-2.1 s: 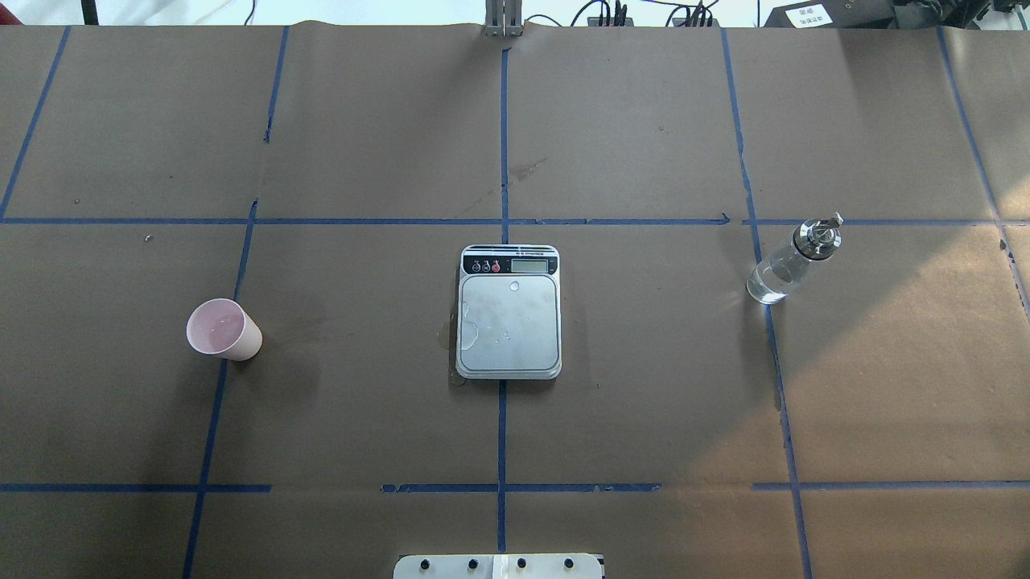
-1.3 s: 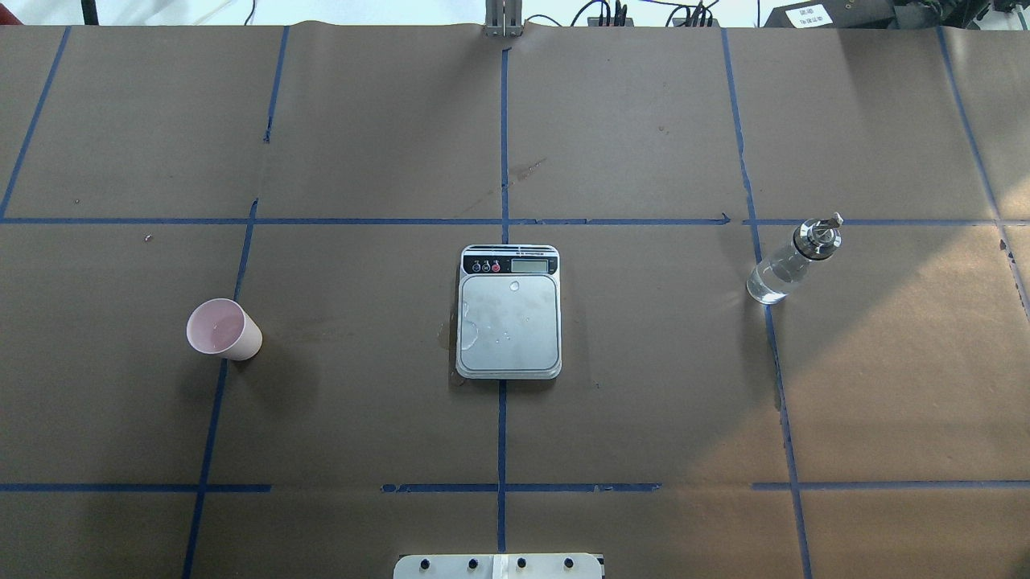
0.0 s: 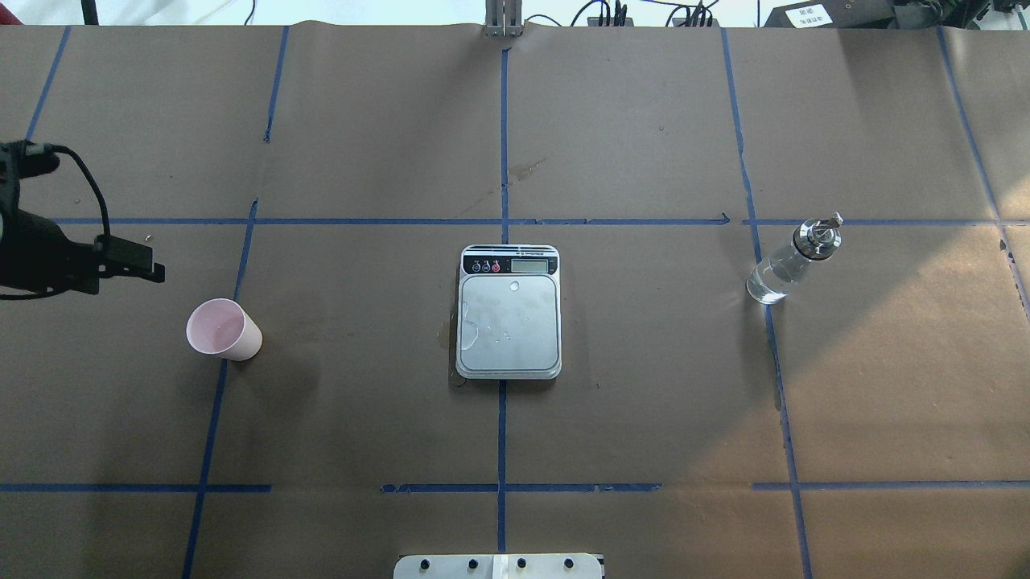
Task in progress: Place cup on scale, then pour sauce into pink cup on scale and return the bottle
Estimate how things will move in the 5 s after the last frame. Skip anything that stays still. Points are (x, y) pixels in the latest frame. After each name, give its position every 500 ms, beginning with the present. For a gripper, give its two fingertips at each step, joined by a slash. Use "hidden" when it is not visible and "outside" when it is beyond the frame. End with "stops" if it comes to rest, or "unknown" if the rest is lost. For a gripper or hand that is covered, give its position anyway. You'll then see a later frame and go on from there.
pink cup: (225, 330) (225, 330) (225, 330) (228, 332) (230, 327) (315, 285) (422, 261) (501, 290) (511, 308) stops
robot's left gripper: (99, 283)/(161, 274) (139, 331)/(198, 321) (155, 336)/(210, 327) (191, 340)/(213, 337) (205, 335)/(207, 335) (264, 283)/(266, 283) (410, 263)/(412, 262) (474, 298)/(476, 297) (486, 320)/(488, 319) stops

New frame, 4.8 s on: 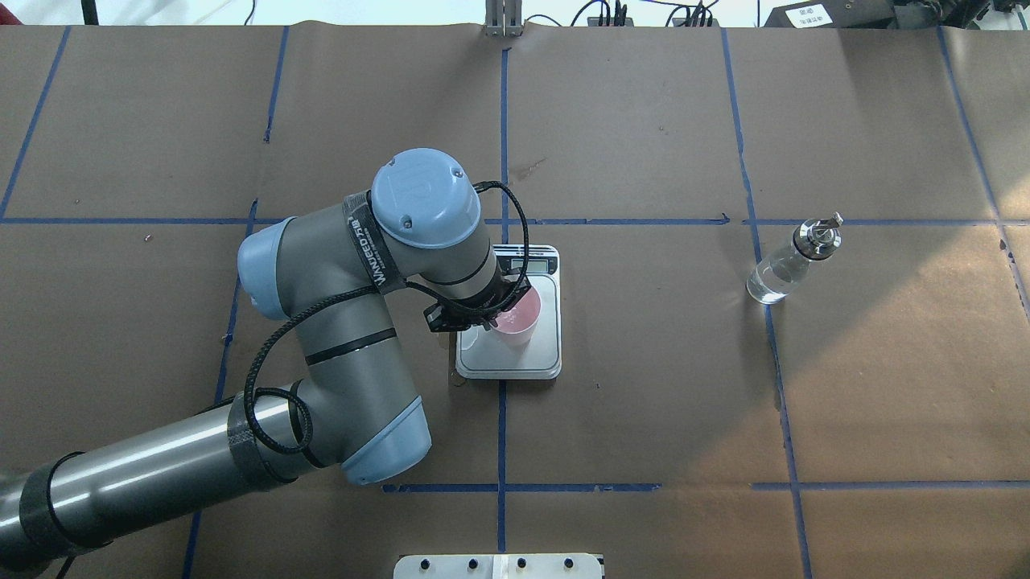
robot's left gripper: (488, 322)/(490, 321) (488, 314)/(490, 313) (485, 312)/(492, 309) (462, 313)/(511, 292) (430, 288)/(496, 262) (345, 206)/(417, 182) (228, 133)/(305, 118) (108, 90)/(189, 89) (65, 80)/(148, 86) stops
robot's right gripper: outside outside outside outside outside outside (880, 216)/(948, 235) (798, 262)/(865, 274) (777, 275)/(843, 283) (763, 263)/(828, 268) (756, 261)/(820, 265)

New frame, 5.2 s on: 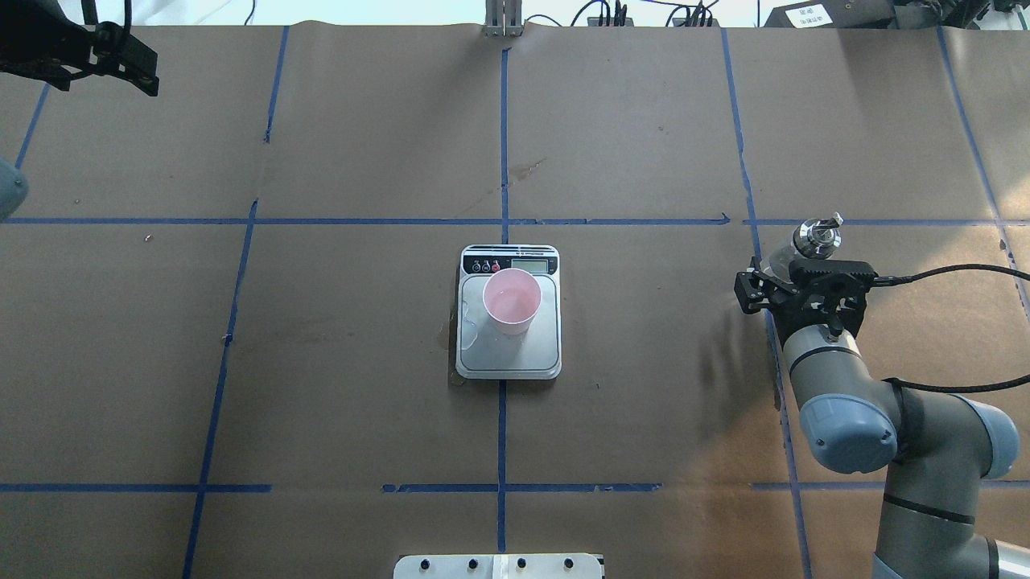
clear glass bottle with metal spout: (792, 264) (789, 261) (767, 244) (732, 228) (700, 225) (669, 222) (646, 218) (638, 213) (636, 207) (630, 213) (619, 227)
robot's left gripper: (70, 82)/(152, 88) (73, 83)/(154, 89) (74, 84)/(155, 89) (39, 96)/(119, 112) outside outside outside outside stops
robot's right gripper: (754, 262)/(818, 265) (747, 260)/(807, 263) (745, 241)/(791, 238) (704, 235)/(750, 219) (671, 217)/(711, 187) (651, 229)/(673, 195) (646, 231)/(653, 200) (647, 220)/(641, 190) (647, 208)/(633, 180) (637, 216)/(632, 186) (623, 236)/(636, 207)

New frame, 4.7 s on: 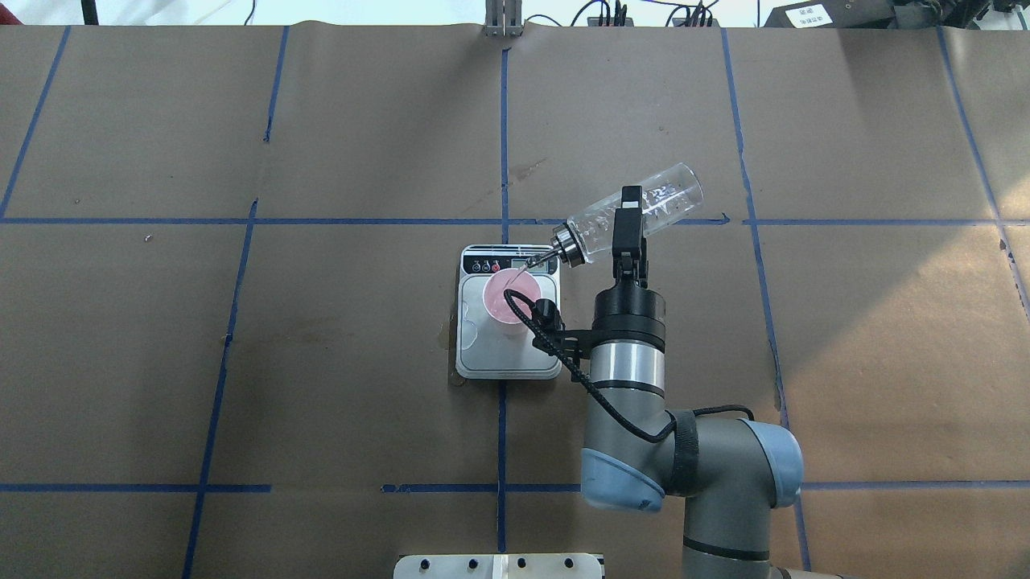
clear glass bottle with metal spout: (628, 216) (615, 233) (617, 243) (650, 240) (713, 243) (763, 249) (780, 255) (794, 262) (797, 267) (796, 271) (794, 276)
robot's right gripper: (632, 223)/(633, 194) (619, 242)/(636, 214) (601, 248)/(631, 220) (637, 242)/(678, 217) (687, 245)/(734, 229) (724, 250)/(769, 248) (757, 256)/(802, 257) (760, 265)/(803, 268) (768, 271)/(811, 273) (768, 271)/(811, 273) (759, 271)/(811, 274)

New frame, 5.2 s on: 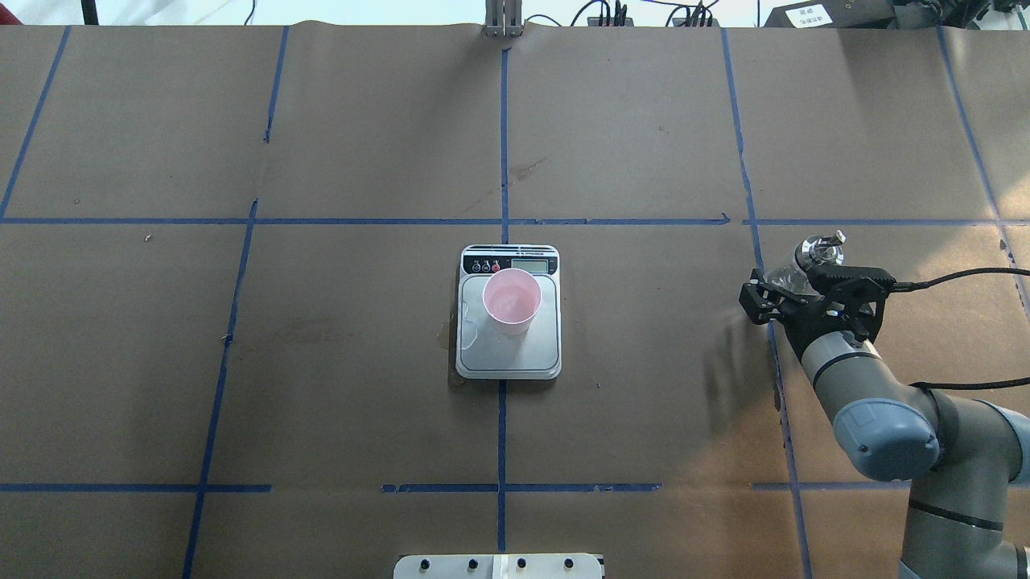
robot's right gripper: (754, 274)/(815, 278) (755, 291)/(816, 294) (781, 332)/(848, 334) (829, 362)/(905, 361) (929, 309)/(1004, 298) outside outside outside stops

